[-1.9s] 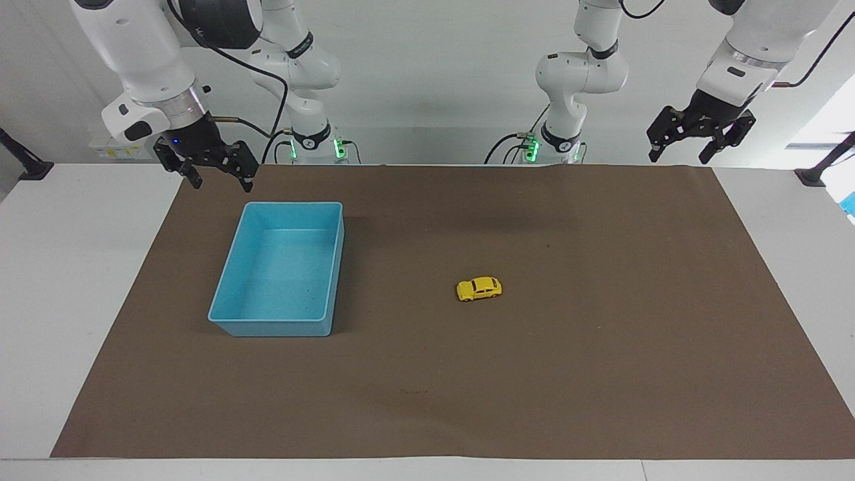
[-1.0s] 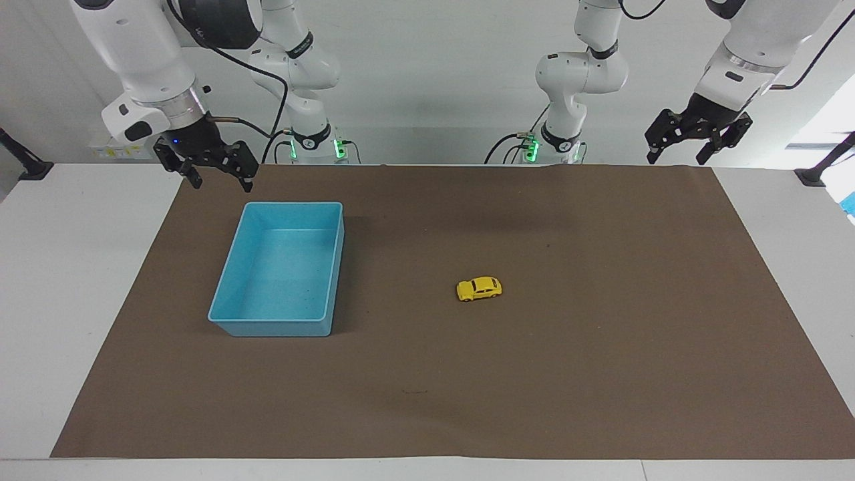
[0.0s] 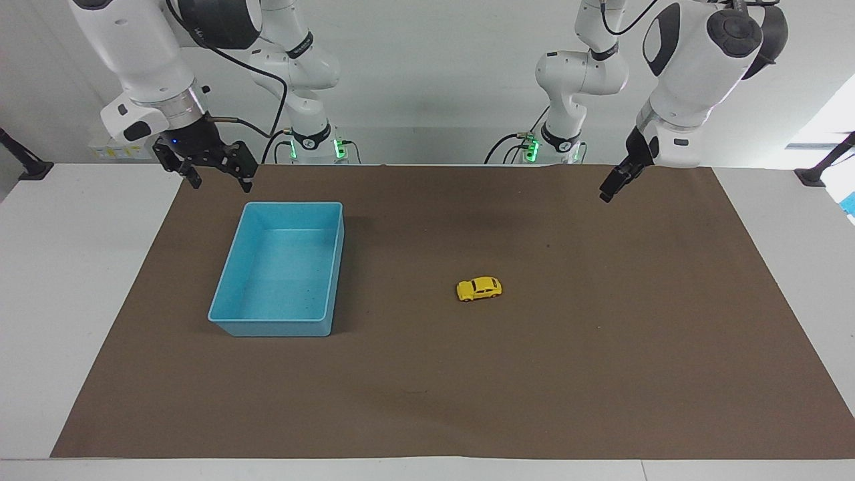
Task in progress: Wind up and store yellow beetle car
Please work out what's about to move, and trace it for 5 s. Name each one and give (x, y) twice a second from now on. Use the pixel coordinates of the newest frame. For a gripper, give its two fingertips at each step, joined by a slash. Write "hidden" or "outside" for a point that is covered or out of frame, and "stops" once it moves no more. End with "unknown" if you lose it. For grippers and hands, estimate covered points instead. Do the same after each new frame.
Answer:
yellow beetle toy car: (478, 289) (478, 289) (478, 289) (478, 289) (478, 289) (478, 288) (478, 285) (493, 283) (517, 284) (529, 285) (517, 285)
robot's left gripper: (608, 197)/(635, 175) (597, 221)/(599, 188) (568, 251)/(555, 218) (513, 282)/(502, 251) (497, 292)/(486, 262) (482, 298)/(473, 271) (479, 294)/(476, 280) (492, 294)/(488, 279) (522, 294)/(518, 280) (534, 295)/(529, 280) (539, 297)/(533, 271)

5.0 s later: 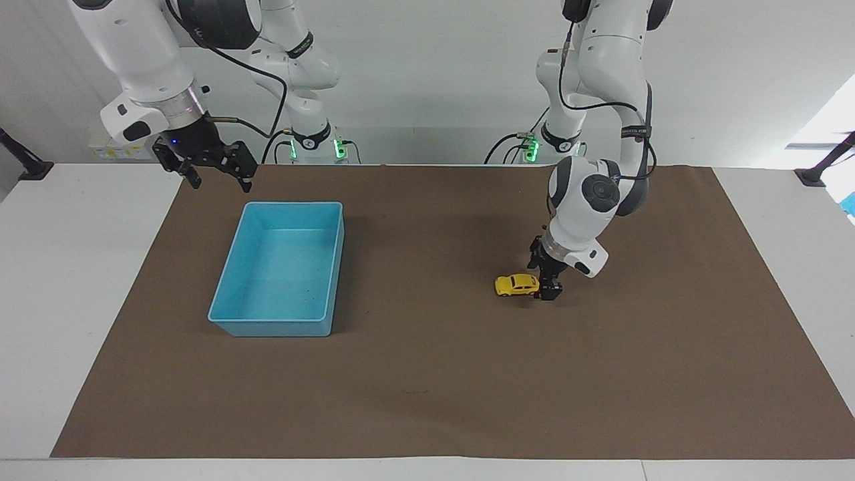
yellow beetle toy car: (517, 285) (416, 293) (370, 298) (358, 299) stops
robot's left gripper: (539, 297)/(533, 271) (542, 298)/(534, 265) (554, 303)/(545, 270) (563, 303)/(556, 270) (588, 286)/(597, 258) (602, 264)/(629, 245) (627, 243)/(665, 236) (640, 221)/(683, 222) (652, 175)/(698, 176) (655, 160)/(701, 161) (654, 158)/(699, 159)
robot's right gripper: (199, 184)/(246, 188) (199, 184)/(246, 188) (199, 184)/(246, 188) (199, 184)/(246, 188) (200, 184)/(247, 187) (207, 189)/(254, 192) (240, 213)/(283, 222) (285, 222)/(319, 243) (312, 233)/(331, 266) (345, 258)/(346, 294) (360, 275)/(357, 309)

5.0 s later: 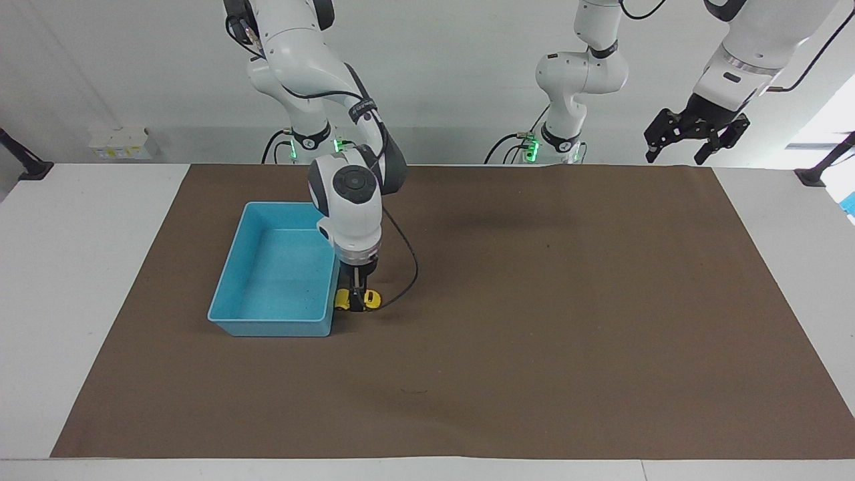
yellow beetle toy car: (358, 299) (358, 299) (367, 290) (371, 278) (362, 261) (328, 251) (283, 246) (275, 249) (282, 254) (289, 258) (294, 258)
robot's right gripper: (360, 276)/(357, 309) (358, 282)/(357, 309) (363, 284)/(363, 299) (371, 273)/(373, 288) (367, 248)/(375, 262) (337, 239)/(352, 249) (274, 238)/(294, 242) (266, 242)/(285, 242) (274, 249)/(292, 249) (283, 254)/(299, 255) (280, 256)/(307, 256)

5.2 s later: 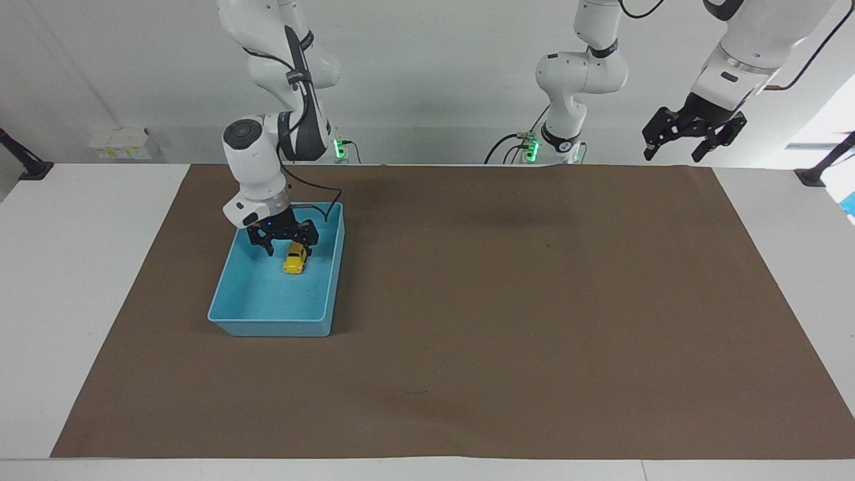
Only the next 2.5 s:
robot's right gripper: (272, 253)/(308, 253) (244, 236)/(285, 237) (214, 202)/(258, 205) (199, 163)/(245, 167) stops

